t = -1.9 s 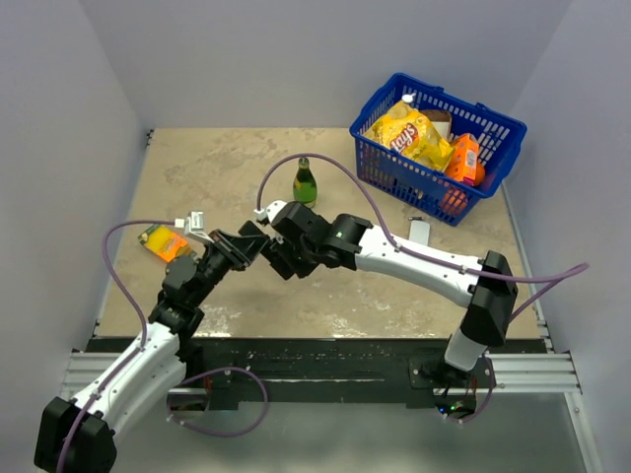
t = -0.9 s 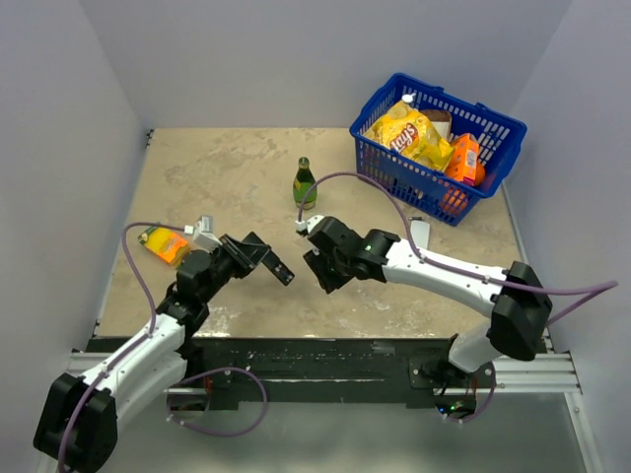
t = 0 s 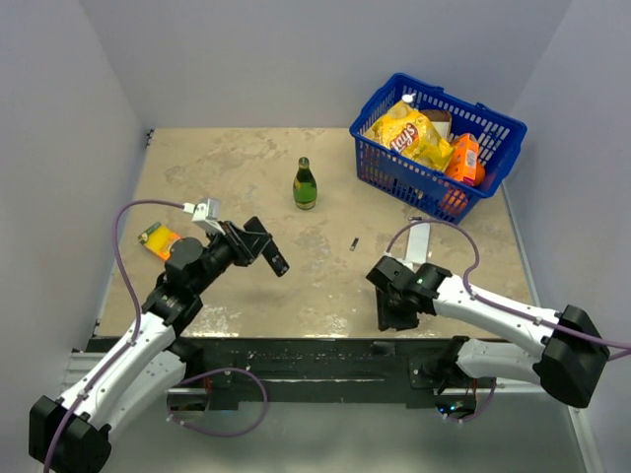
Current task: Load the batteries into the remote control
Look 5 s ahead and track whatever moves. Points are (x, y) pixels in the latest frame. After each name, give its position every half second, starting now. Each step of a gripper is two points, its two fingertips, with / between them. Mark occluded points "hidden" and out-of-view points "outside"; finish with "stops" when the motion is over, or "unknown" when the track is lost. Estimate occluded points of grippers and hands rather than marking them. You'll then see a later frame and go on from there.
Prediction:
black remote control: (266, 246) (266, 246) (265, 246) (268, 251) (270, 256) (262, 252) (253, 248) (245, 246) (241, 243) stops
black battery cover: (384, 348) (384, 348) (384, 348) (367, 322) (350, 295) (341, 280) (333, 266) (326, 269) (328, 273) (329, 268) (328, 262)
robot's left gripper: (266, 234)/(269, 234) (265, 234)/(268, 234) (265, 234)/(268, 234) (265, 234)/(267, 234) (267, 243)/(269, 242) (267, 253)/(269, 251) (251, 237)/(253, 236) (240, 234)/(242, 233) (239, 232)/(242, 231) stops
robot's right gripper: (382, 328)/(395, 328) (389, 342)/(400, 342) (388, 348)/(397, 348) (391, 345)/(391, 345) (362, 296)/(362, 296) (346, 256)/(346, 256) (346, 263)/(346, 263) (333, 281)/(347, 278) (322, 268)/(341, 254) (332, 274)/(340, 260) (335, 268)/(335, 268)

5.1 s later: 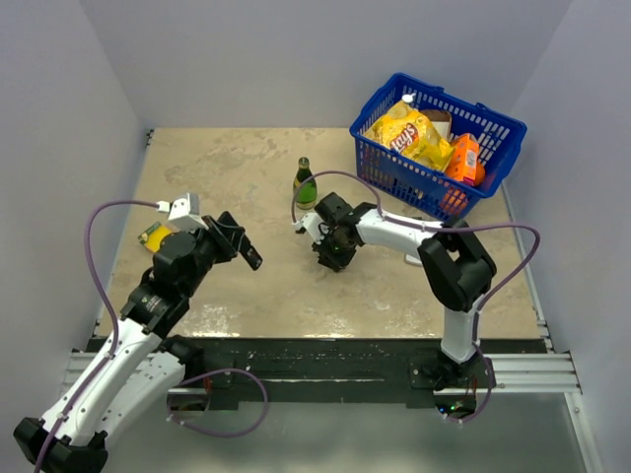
black remote control: (240, 240) (257, 260) (230, 242) (196, 239) (187, 239) (187, 239) (196, 238) (198, 237) (219, 241) (244, 253) (255, 256)
robot's left gripper: (238, 229)/(241, 228) (253, 250)/(255, 248) (224, 231)/(226, 229) (181, 227)/(184, 225) (179, 228)/(182, 227) (180, 229)/(183, 227) (189, 227)/(192, 225) (191, 226)/(194, 225) (209, 227)/(212, 225) (245, 246)/(247, 245) (251, 243)/(252, 243)
robot's right gripper: (336, 268)/(336, 267) (322, 257)/(323, 256) (343, 271)/(343, 270) (341, 280)/(342, 278) (331, 294)/(337, 281) (307, 310)/(323, 290) (321, 297)/(341, 282) (326, 294)/(340, 282) (329, 291)/(338, 284) (322, 290)/(331, 282) (300, 285)/(309, 276)

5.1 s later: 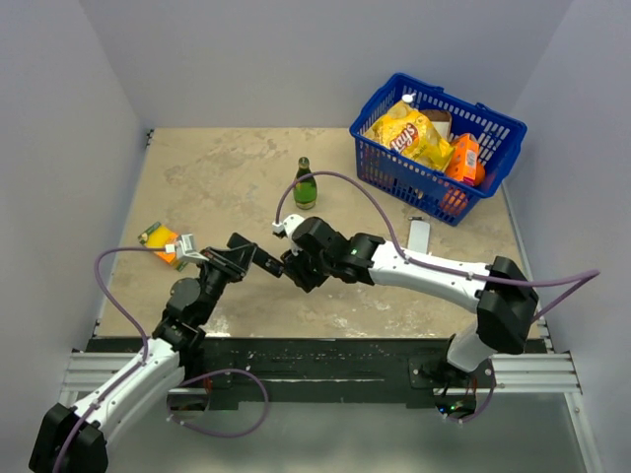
robot's right gripper: (298, 281)/(307, 272) (281, 271)/(290, 261) (288, 280)/(296, 271) (285, 278)/(293, 268) (285, 282)/(293, 272) (285, 282)/(293, 272) (285, 280)/(293, 270) (286, 279)/(294, 269) (289, 276)/(293, 270) stops

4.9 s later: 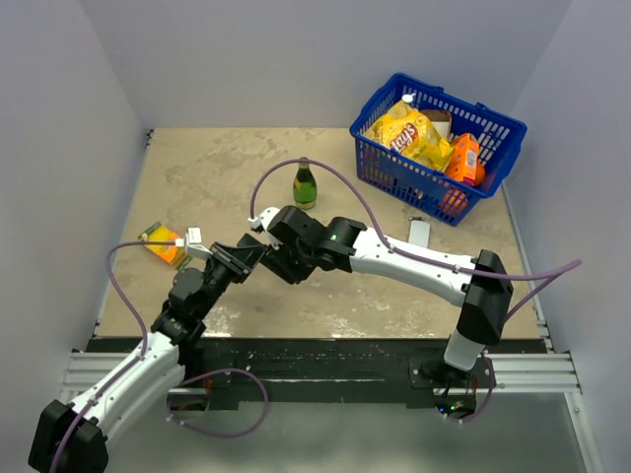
robot's right gripper: (289, 274)/(293, 269) (288, 270)/(293, 264) (285, 261)/(302, 248) (305, 257)/(327, 255) (301, 259)/(313, 263) (298, 264)/(309, 268) (295, 268)/(307, 273) (293, 268)/(305, 273) (292, 268)/(303, 272) stops

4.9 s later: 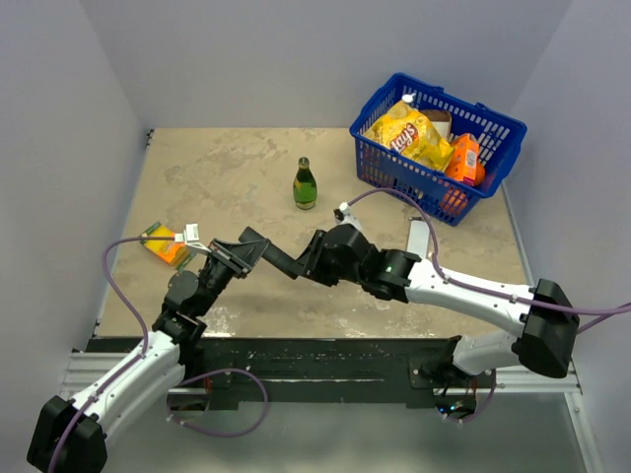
black remote control: (270, 252) (269, 251) (270, 250) (272, 250) (274, 251) (279, 247) (280, 247) (281, 248) (282, 248) stops
black battery cover: (287, 265) (286, 264) (286, 262) (288, 262) (290, 263) (295, 260) (294, 261) (294, 262) (295, 263) stops
robot's left gripper: (267, 240)/(268, 240) (267, 240)/(268, 239) (268, 239)/(269, 239) (272, 240)/(273, 240) (274, 240)/(275, 240) (277, 234)/(279, 234) (279, 236)/(281, 236) (281, 236)/(283, 236) (283, 236)/(285, 236) stops
robot's right gripper: (290, 268)/(300, 272) (288, 268)/(298, 271) (288, 266)/(298, 269) (290, 267)/(301, 269) (293, 266)/(302, 268) (293, 251)/(315, 257) (295, 256)/(323, 239) (290, 270)/(312, 246) (294, 275)/(316, 250) (308, 288)/(327, 267) (305, 284)/(321, 266)

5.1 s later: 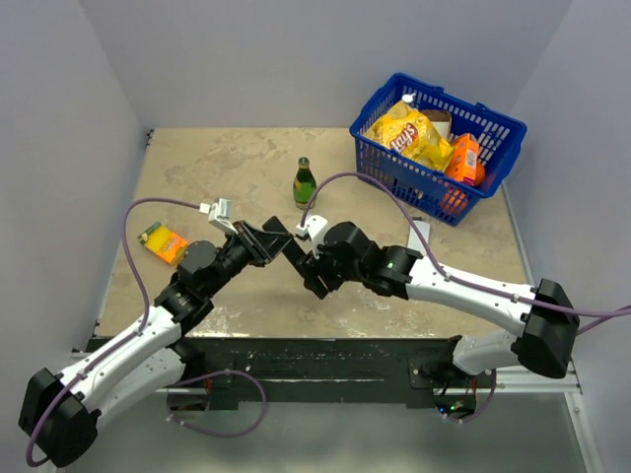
black remote control: (288, 246) (287, 249) (289, 252) (296, 258) (313, 273) (328, 291) (311, 284) (297, 278) stops
black battery cover: (301, 262) (299, 264) hidden hidden (326, 292) (337, 305) (319, 297) (306, 292) stops
robot's left gripper: (290, 235)/(291, 235) (293, 241)/(295, 241) (290, 239)/(292, 238) (292, 238)/(294, 237) (267, 232)/(289, 230) (222, 220)/(251, 216) (177, 220)/(211, 213) (172, 222)/(208, 214) (164, 221)/(201, 211) (159, 221)/(197, 211) (144, 227)/(182, 216)
robot's right gripper: (305, 283)/(319, 267) (292, 272)/(311, 250) (285, 270)/(309, 245) (285, 264)/(294, 255) (301, 278)/(311, 269) (326, 305)/(338, 298) (308, 294)/(319, 287) (292, 285)/(308, 277) (298, 269)/(328, 257) (406, 194)/(442, 206) (487, 215)/(522, 236)

